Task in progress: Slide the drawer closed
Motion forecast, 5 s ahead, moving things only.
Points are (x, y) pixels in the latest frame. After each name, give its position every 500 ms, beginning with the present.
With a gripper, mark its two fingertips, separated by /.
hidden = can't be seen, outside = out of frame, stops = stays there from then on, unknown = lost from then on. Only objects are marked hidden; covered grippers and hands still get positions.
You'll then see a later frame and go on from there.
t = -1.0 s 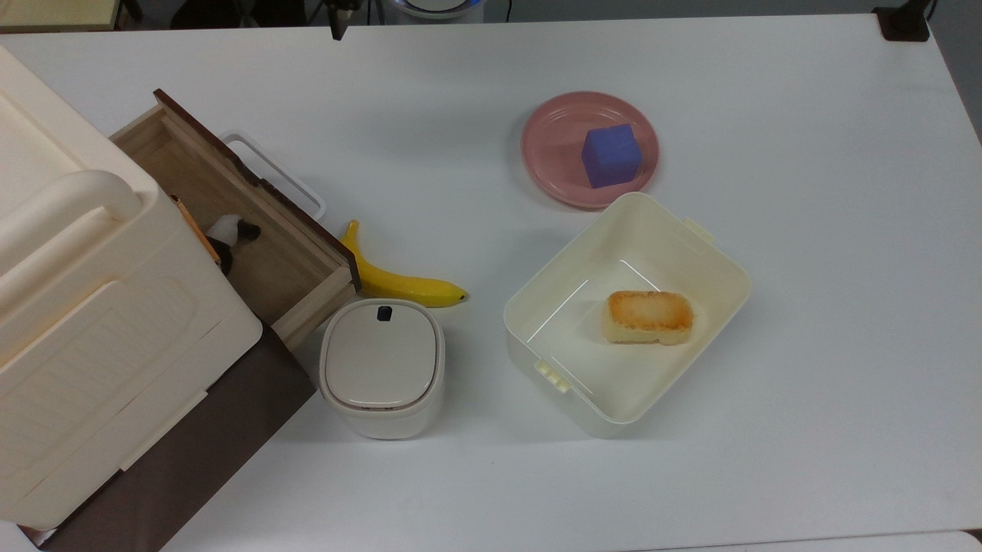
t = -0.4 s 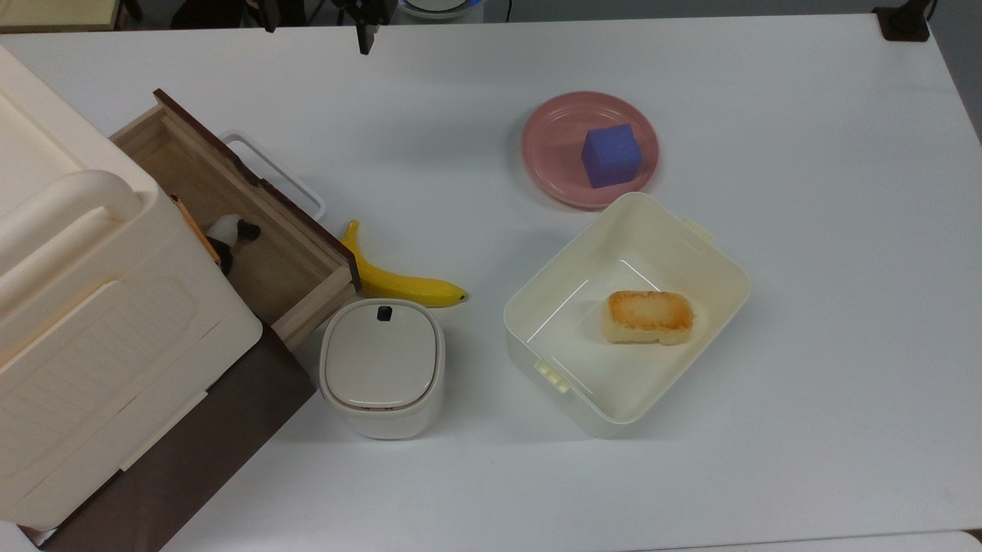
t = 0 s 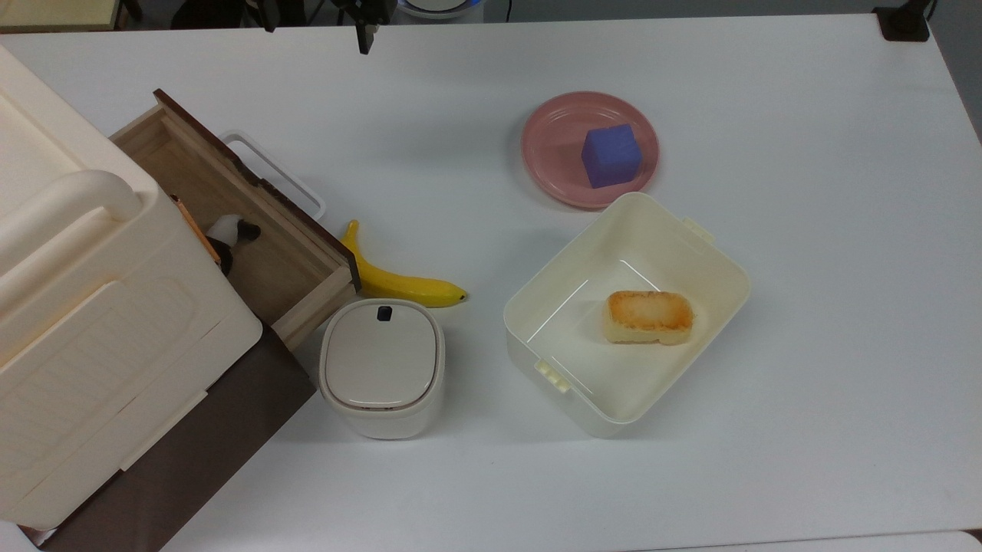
brown wooden drawer with white handle: (196, 239) (196, 239) (196, 239) (196, 239) (196, 239) (196, 239) (175, 249) (141, 279) (124, 293) (111, 301) (110, 304)
gripper: (276, 28)/(363, 48) (287, 20)/(367, 36) (319, 36)/(353, 43) (350, 55)/(350, 55) (354, 109)/(354, 109) (340, 165)/(340, 165) (283, 192)/(283, 192) (238, 218)/(239, 218) (215, 228)/(215, 228) (197, 229)/(198, 230) (256, 215)/(257, 215)

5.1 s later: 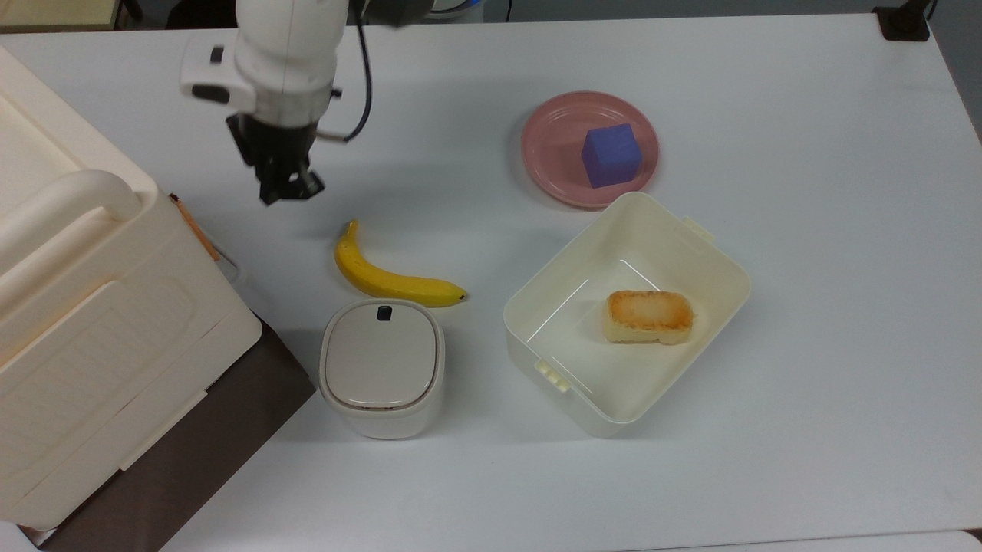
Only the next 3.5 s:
gripper: (267, 203)/(268, 203) (320, 94)/(320, 94) (361, 5)/(365, 7) (326, 22)/(384, 36) (299, 58)/(388, 67) (303, 58)/(392, 65) (304, 48)/(393, 55) (319, 46)/(406, 59)

